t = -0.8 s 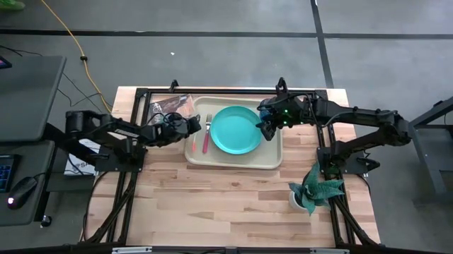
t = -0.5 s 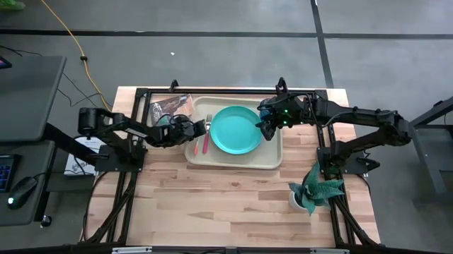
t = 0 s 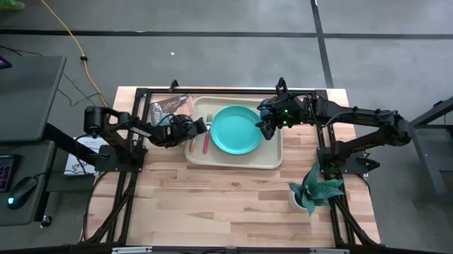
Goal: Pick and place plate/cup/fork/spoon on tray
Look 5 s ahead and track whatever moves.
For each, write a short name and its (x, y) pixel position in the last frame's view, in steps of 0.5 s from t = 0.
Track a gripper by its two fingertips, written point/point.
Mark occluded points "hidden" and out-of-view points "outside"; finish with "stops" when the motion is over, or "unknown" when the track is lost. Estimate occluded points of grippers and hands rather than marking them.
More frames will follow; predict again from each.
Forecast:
robot's left gripper: (199, 127)/(199, 127) (199, 127)/(199, 127) (197, 126)/(200, 125) (198, 117)/(201, 117) (193, 120)/(193, 120) (183, 140)/(183, 140) (172, 146)/(172, 146) stops
robot's right gripper: (256, 125)/(261, 119) (256, 124)/(261, 118) (256, 124)/(261, 118) (256, 123)/(261, 118) (261, 129)/(264, 123) (268, 124)/(268, 124) (268, 128)/(268, 128) (288, 128)/(288, 128) (299, 137)/(299, 137) (285, 147)/(285, 147) (284, 144)/(284, 144)

